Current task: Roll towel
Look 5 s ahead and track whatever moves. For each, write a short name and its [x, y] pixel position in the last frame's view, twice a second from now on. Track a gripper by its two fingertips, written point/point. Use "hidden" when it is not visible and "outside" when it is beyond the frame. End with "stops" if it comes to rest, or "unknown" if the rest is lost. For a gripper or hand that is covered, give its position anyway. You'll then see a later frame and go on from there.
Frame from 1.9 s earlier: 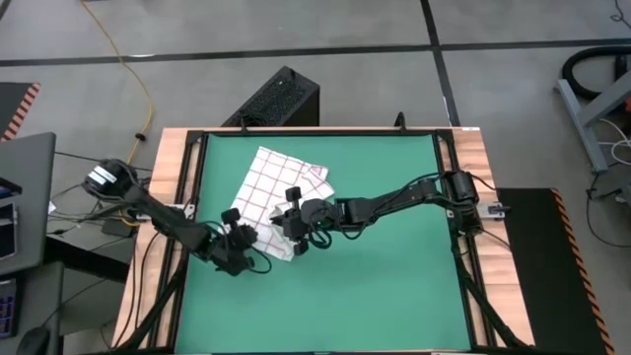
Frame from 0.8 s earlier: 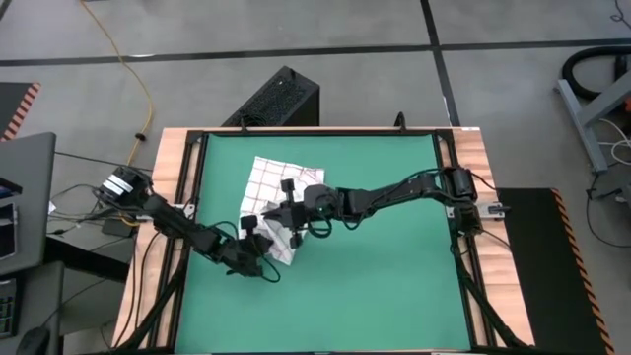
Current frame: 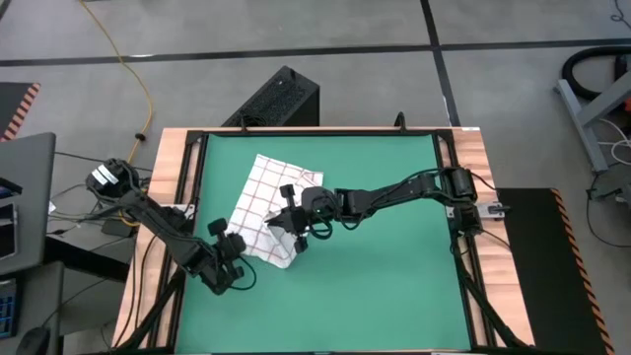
white towel with red checks: [275, 210] [274, 212] [274, 212] [274, 212] [281, 219] stops
robot's left gripper: [246, 245]/[246, 245] [241, 252]/[241, 252] [261, 245]/[261, 245] [273, 237]/[273, 237] [285, 244]/[285, 244] [292, 246]/[292, 246] [257, 245]/[257, 245] [246, 259]/[246, 259] stops
robot's right gripper: [265, 223]/[265, 223] [267, 224]/[267, 224] [266, 223]/[266, 223] [266, 223]/[266, 223] [270, 222]/[270, 222] [274, 226]/[274, 226] [274, 229]/[274, 228] [274, 227]/[274, 227] [265, 236]/[264, 236] [254, 249]/[254, 249] [249, 254]/[249, 254]

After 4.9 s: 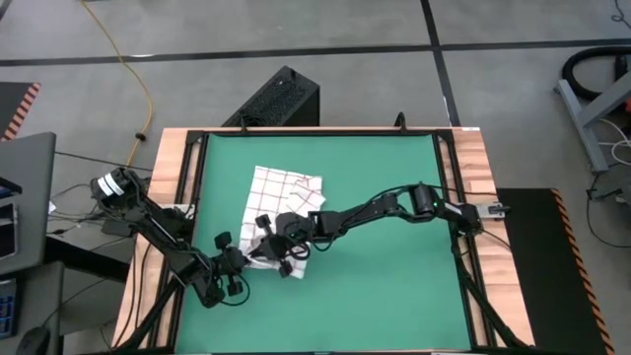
robot's left gripper: [249, 259]/[249, 259] [248, 264]/[248, 264] [249, 262]/[249, 262] [245, 253]/[245, 253] [243, 254]/[243, 254] [241, 253]/[242, 256] [240, 250]/[248, 259] [237, 252]/[245, 260] [237, 254]/[246, 262] [243, 256]/[249, 261] [244, 253]/[244, 253]
robot's right gripper: [248, 256]/[248, 256] [250, 252]/[250, 252] [249, 247]/[249, 246] [252, 256]/[247, 243] [265, 252]/[256, 235] [281, 242]/[274, 224] [281, 241]/[274, 223] [283, 241]/[276, 224] [283, 245]/[276, 227] stops

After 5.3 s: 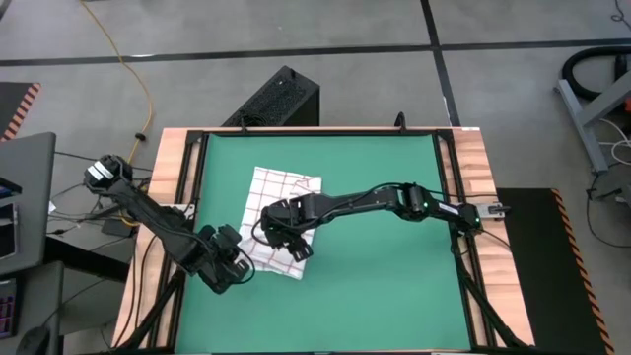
robot's left gripper: [240, 251]/[240, 251] [234, 256]/[234, 256] [227, 254]/[227, 254] [224, 250]/[224, 250] stops
robot's right gripper: [285, 246]/[277, 229] [287, 248]/[279, 231] [288, 237]/[281, 220] [311, 215]/[303, 200] [313, 218]/[302, 204] [322, 211]/[313, 196] [318, 204]/[315, 186] [313, 219]/[307, 204] [313, 213]/[306, 199] [312, 211]/[307, 201] [311, 207]/[311, 207]

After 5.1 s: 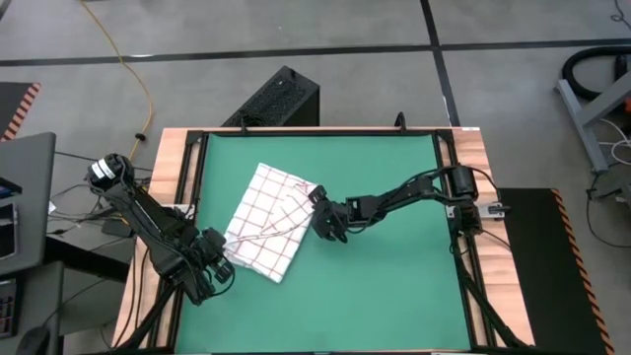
robot's left gripper: [224, 248]/[224, 248] [224, 248]/[224, 248] [224, 247]/[224, 247] [225, 247]/[225, 247] [225, 247]/[225, 247] [224, 249]/[224, 249] [223, 250]/[223, 250] [223, 252]/[223, 252] [221, 254]/[221, 254] [215, 252]/[218, 256] [211, 253]/[214, 256]
robot's right gripper: [312, 207]/[311, 206] [316, 210]/[313, 205] [314, 207]/[312, 204] [304, 202]/[304, 201] [276, 176]/[276, 175] [263, 162]/[263, 162] [269, 161]/[269, 160] [269, 162]/[269, 152] [266, 205]/[263, 194] [270, 238]/[265, 227] [272, 250]/[266, 240]

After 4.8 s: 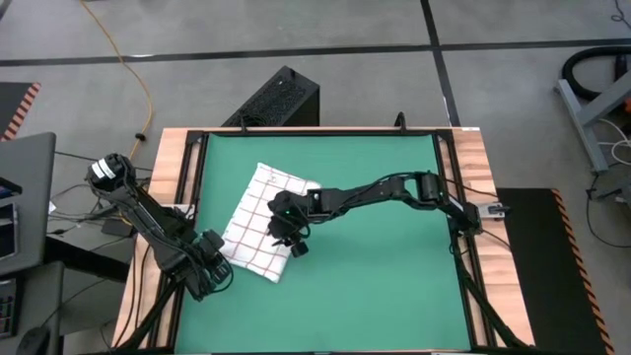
white towel with red checks: [269, 221] [267, 222] [266, 222] [270, 221] [274, 219] [281, 214] [289, 210] stops
robot's left gripper: [215, 251]/[220, 255] [216, 250]/[218, 252] [219, 250]/[221, 253] [235, 262]/[235, 262] [243, 263]/[243, 263] [264, 257]/[264, 257] [301, 263]/[301, 263] [255, 261]/[255, 264] [263, 258]/[262, 269] [263, 255]/[262, 264] [259, 257]/[259, 258]
robot's right gripper: [271, 245]/[266, 235] [274, 253]/[269, 242] [277, 255]/[273, 245] [280, 257]/[275, 247] [291, 265]/[285, 256] [314, 269]/[309, 261] [332, 279]/[328, 269] [372, 286]/[371, 275] [384, 280]/[386, 270] stops

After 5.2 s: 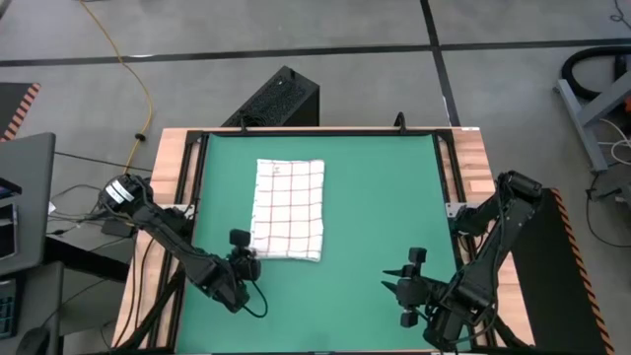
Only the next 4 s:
robot's left gripper: [258, 254]/[258, 254] [250, 253]/[250, 253] [247, 248]/[247, 248] [251, 247]/[251, 247] [254, 245]/[254, 245] [260, 245]/[260, 245] stops
robot's right gripper: [383, 284]/[384, 273] [383, 285]/[384, 274] [324, 277]/[325, 267] [305, 263]/[309, 255] [307, 260]/[311, 252] [307, 263]/[312, 255] [308, 262]/[312, 255] [306, 258]/[311, 251] [311, 254]/[311, 253]

